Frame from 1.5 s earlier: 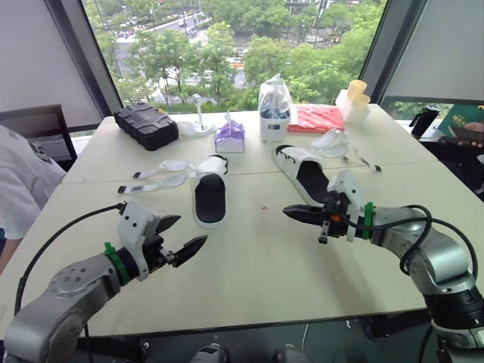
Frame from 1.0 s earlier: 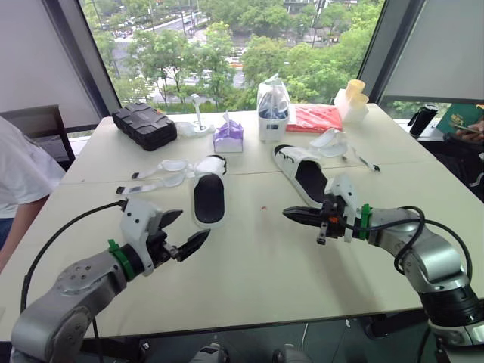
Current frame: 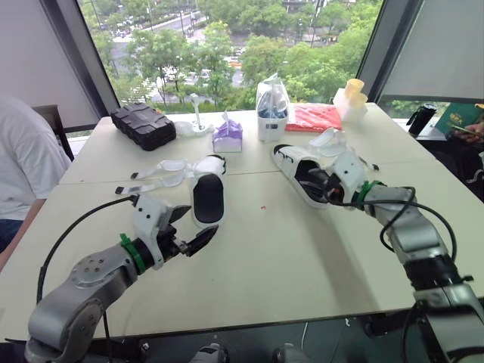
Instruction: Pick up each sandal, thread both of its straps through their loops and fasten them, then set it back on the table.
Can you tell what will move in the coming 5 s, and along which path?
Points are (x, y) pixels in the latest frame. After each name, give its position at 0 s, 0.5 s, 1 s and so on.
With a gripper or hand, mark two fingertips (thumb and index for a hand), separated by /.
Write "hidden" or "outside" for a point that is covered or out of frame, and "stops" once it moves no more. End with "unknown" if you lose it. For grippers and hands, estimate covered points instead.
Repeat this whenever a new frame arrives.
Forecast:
white sandal with black insole: (304, 173) (301, 172) (297, 172) (294, 171) (287, 183) (284, 189) (283, 190) (280, 191) (278, 192) (277, 202) (277, 218)
beige travel mug: hidden hidden hidden (478, 126) (467, 124) (464, 132) (464, 142) (464, 149) (464, 156) (461, 155) (454, 148)
left gripper: (191, 206)/(219, 225) (192, 205)/(219, 225) (192, 205)/(220, 224) (192, 204)/(220, 223) (195, 205)/(222, 224) (200, 205)/(226, 224) (202, 204)/(229, 224) (202, 203)/(229, 223) (202, 202)/(229, 221) (203, 202)/(230, 222) (206, 203)/(232, 224)
right gripper: (309, 172)/(299, 182) (302, 167)/(297, 177) (296, 163)/(294, 173) (290, 158)/(291, 168) (289, 184)/(287, 189) (289, 190)/(288, 199) (284, 185)/(285, 197) (275, 182)/(277, 194) (267, 178)/(269, 190) (263, 189)/(267, 199) (263, 209)/(267, 216)
hand on the left: (464, 128)/(454, 133) (436, 123)/(428, 126) (409, 118)/(403, 118) (382, 113)/(377, 110) (430, 98)/(422, 90) (461, 101)/(463, 92) (465, 117)/(471, 113) (458, 135)/(460, 135) (451, 153)/(448, 158) (446, 156)/(441, 164) (441, 149)/(437, 158)
hand on the right: outside outside outside (482, 110)/(476, 111) (475, 110)/(463, 113) (475, 120)/(460, 123) (475, 129)/(461, 131) (473, 131)/(461, 135) (471, 134)/(461, 138) (467, 130)/(458, 136) (461, 124)/(455, 130)

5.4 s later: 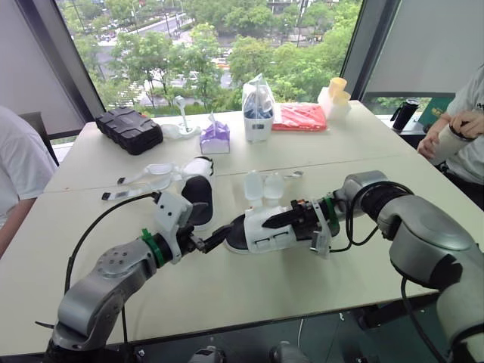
beige travel mug: (449, 143) (453, 141) (457, 140) (458, 139) (452, 139) (458, 135) (464, 126) (464, 122) (464, 118) (466, 118) (458, 117)
left gripper: (208, 204)/(233, 225) (220, 213)/(236, 228) (232, 222)/(240, 231) (244, 229)/(245, 234) (253, 231)/(254, 236) (255, 233)/(256, 238) stops
right gripper: (262, 225)/(268, 229) (275, 210)/(279, 224) (287, 195)/(290, 219) (295, 187)/(298, 218) (289, 197)/(293, 225) (290, 182)/(289, 207) (270, 192)/(266, 198) (261, 173)/(258, 176) (252, 154)/(250, 155) (249, 142)/(248, 143) (255, 175)/(255, 179)
hand on the left: (437, 144)/(434, 154) (442, 142)/(441, 153) (446, 141)/(447, 152) (448, 140)/(449, 152) (440, 141)/(439, 152) (447, 137)/(450, 149) (455, 129)/(459, 143) (456, 127)/(462, 140) (457, 124)/(464, 136) (459, 122)/(464, 134) (459, 121)/(463, 130)
hand on the right: (456, 118)/(452, 126) (459, 116)/(454, 123) (461, 113)/(455, 121) (463, 112)/(456, 121) (460, 113)/(453, 122) (465, 102)/(450, 109) (469, 94)/(457, 101) (469, 94)/(456, 101) (469, 94)/(455, 102) (469, 95)/(455, 103) (473, 93)/(461, 100)

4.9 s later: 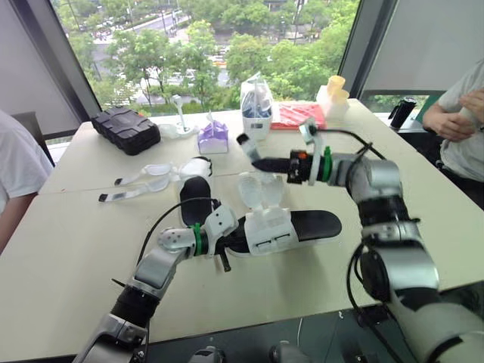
white sandal with black insole: (282, 230) (286, 231) (290, 231) (293, 232) (294, 232) stops
beige travel mug: (468, 116) (419, 117) (389, 116) (388, 113) stops
left gripper: (256, 234)/(257, 239) (257, 237)/(258, 242) (260, 239)/(260, 244) (263, 239)/(264, 244) stops
right gripper: (253, 163)/(251, 164) (266, 226)/(272, 238) (287, 249)/(297, 276) (302, 244)/(310, 278) (285, 267)/(285, 293) (273, 273)/(272, 284) (275, 237)/(274, 239) (276, 214)/(274, 216) (276, 213)/(275, 215) (276, 214)/(275, 216) (276, 218)/(274, 221)
hand on the left: (468, 121)/(473, 131) (424, 119)/(421, 129) (396, 116)/(388, 126) (395, 120)/(390, 127) (390, 121)/(387, 126) (396, 123)/(393, 128) (422, 131)/(416, 137) outside outside outside outside

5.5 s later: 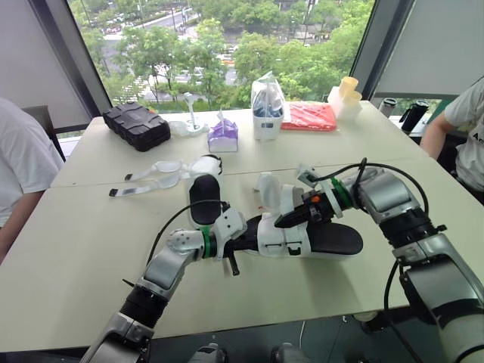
white sandal with black insole: (299, 235) (299, 235) (299, 235) (299, 235) (294, 230) (294, 230) (310, 240) stops
right gripper: (275, 223)/(274, 225) (279, 234)/(279, 250) (318, 225)/(316, 250) (313, 259)/(306, 281) (290, 250)/(281, 270) (287, 259)/(284, 262) (317, 335)/(316, 341) (310, 268)/(309, 273) (299, 217)/(294, 235) (305, 222)/(303, 239) (311, 228)/(311, 242)

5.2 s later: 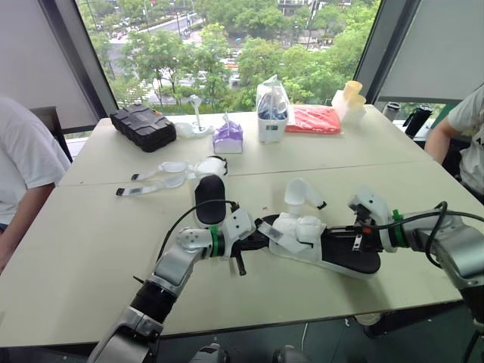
white sandal with black insole: (313, 243) (305, 239) (296, 237) (297, 238) (297, 238) (297, 238) (297, 238) (297, 237) (296, 236) (295, 234) (292, 232)
right gripper: (313, 230)/(315, 244) (301, 226)/(302, 238) (292, 224)/(293, 236) (294, 217)/(293, 234) (299, 195)/(297, 225) (271, 226)/(271, 256) (268, 228)/(268, 255) (268, 219)/(267, 237) (268, 209)/(267, 219) (269, 200)/(268, 203) (272, 197)/(272, 200)

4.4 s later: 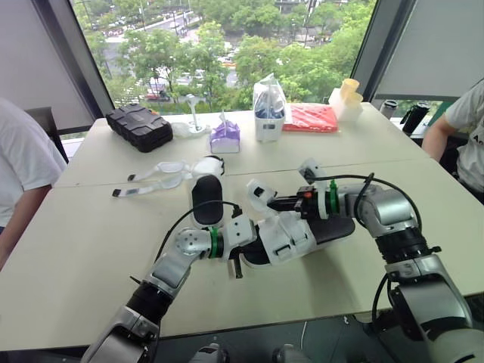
beige travel mug: (389, 111) (385, 110) (384, 110) (379, 110) stops
left gripper: (271, 244)/(271, 250) (271, 246)/(271, 252) (270, 247)/(271, 253) (269, 247)/(269, 253) (269, 248)/(270, 254) (269, 248)/(270, 254) (269, 248)/(270, 254) (267, 244)/(268, 250) (264, 238)/(265, 244) stops
right gripper: (268, 202)/(267, 205) (272, 196)/(272, 199) (272, 199)/(272, 202) (271, 199)/(268, 205) (283, 199)/(268, 214) (298, 193)/(283, 212) (313, 187)/(298, 209) (318, 193)/(307, 218) (317, 199)/(310, 227) (307, 190)/(300, 213) (269, 197)/(263, 212)

